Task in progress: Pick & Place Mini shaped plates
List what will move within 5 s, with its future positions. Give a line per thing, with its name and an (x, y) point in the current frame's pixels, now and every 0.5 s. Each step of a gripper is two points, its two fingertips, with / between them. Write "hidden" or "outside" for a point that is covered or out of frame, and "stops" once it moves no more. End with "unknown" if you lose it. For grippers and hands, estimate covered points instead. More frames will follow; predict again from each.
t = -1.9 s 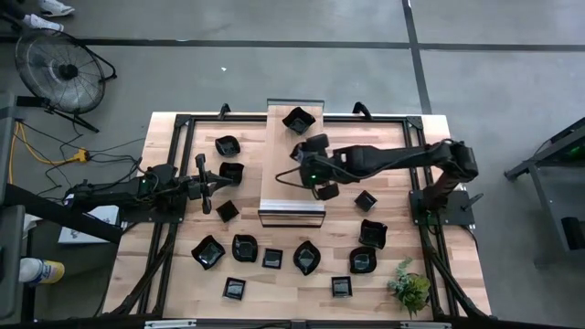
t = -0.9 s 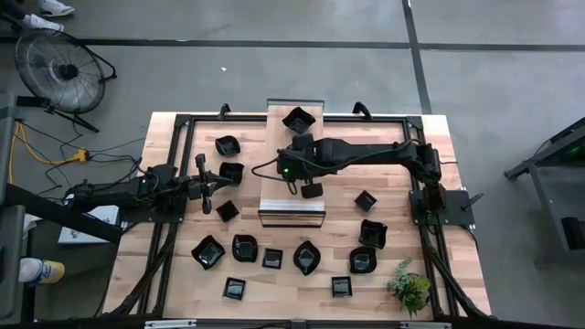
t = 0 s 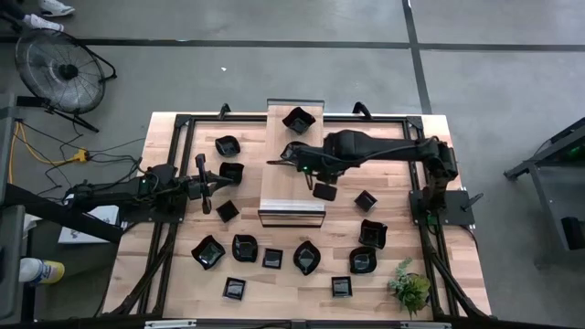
robot's right gripper: (326, 173)/(327, 167) (340, 190)/(342, 185) (367, 204)/(370, 200) (371, 199)/(374, 195) (371, 198)/(374, 194) (370, 197)/(373, 193) (368, 197)/(371, 193) (368, 197)/(371, 193) (367, 198)/(369, 194) stops

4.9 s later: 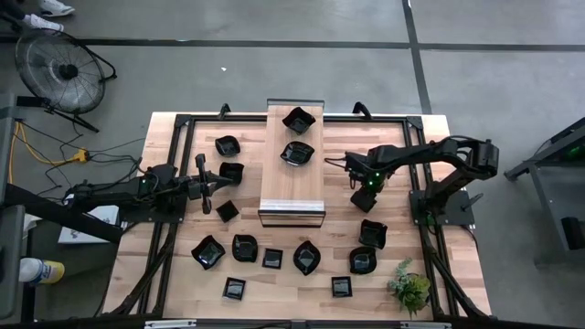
black square dish: (366, 202) (364, 199) (357, 193) (343, 189) (325, 188) (304, 187) (299, 186) stops
robot's right gripper: (367, 198)/(368, 197) (368, 194)/(368, 194) (363, 187)/(363, 187) (345, 186)/(345, 186) (327, 183)/(328, 183) (306, 182)/(307, 182) (305, 185)/(305, 185) (303, 185)/(304, 185) (302, 183)/(303, 183) (300, 183)/(307, 182) (341, 188)/(349, 185)

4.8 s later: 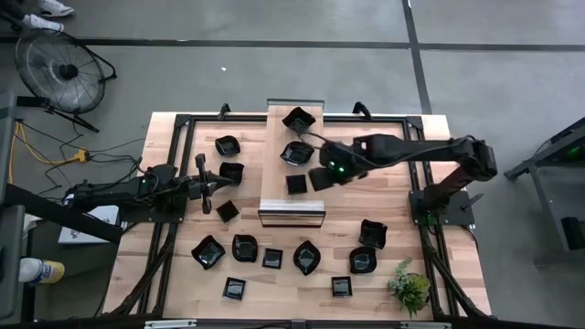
black wavy dish: (373, 234) (373, 234) (373, 234) (373, 234) (373, 234) (373, 234) (374, 236) (367, 230) (362, 209) (351, 178) (328, 147)
robot's right gripper: (320, 184)/(328, 182) (366, 193)/(374, 190) (379, 213)/(387, 211) (383, 233)/(392, 232) (382, 238)/(390, 237) (379, 236)/(387, 236) (381, 236)/(384, 236) (373, 231)/(373, 231) (372, 209)/(372, 209) (363, 173)/(363, 173) (338, 140)/(339, 140)

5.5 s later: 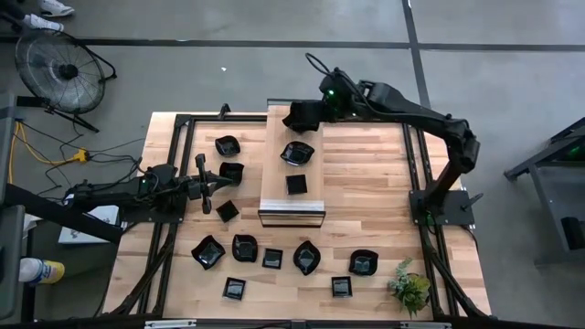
robot's right gripper: (314, 114)/(314, 114) (307, 110)/(308, 110) (305, 116)/(306, 116) (306, 119)/(307, 119) (305, 117)/(308, 120) (305, 114)/(312, 117) (322, 131)/(330, 129) (350, 168)/(357, 164) (359, 213)/(361, 207) (367, 239)/(366, 231) (367, 256)/(365, 248)

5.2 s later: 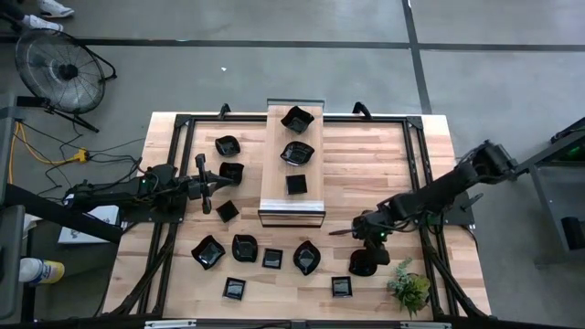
black leaf-shaped dish: (364, 262) (364, 262) (364, 262) (362, 265) (361, 267) (361, 266) (354, 251) (348, 220) (325, 186) (305, 157) (298, 149)
robot's right gripper: (365, 255)/(364, 248) (365, 258)/(364, 251) (366, 259)/(365, 252) (365, 257)/(365, 254) (362, 256)/(362, 256) (363, 258)/(363, 258) (358, 242)/(358, 242) (351, 210)/(351, 210) (331, 178)/(331, 178) (309, 144)/(309, 144) (302, 137)/(302, 137)

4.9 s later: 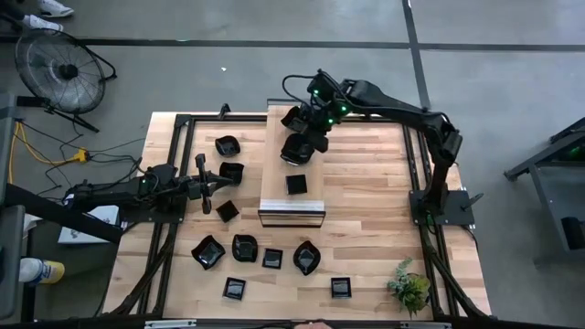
robot's right gripper: (302, 137)/(302, 137) (302, 137)/(302, 137) (304, 138)/(304, 138) (303, 138)/(304, 137) (303, 139)/(303, 139) (303, 140)/(303, 137) (305, 151)/(306, 147) (324, 164)/(324, 160) (349, 194)/(348, 189) (365, 226)/(365, 222) (360, 263)/(363, 261)

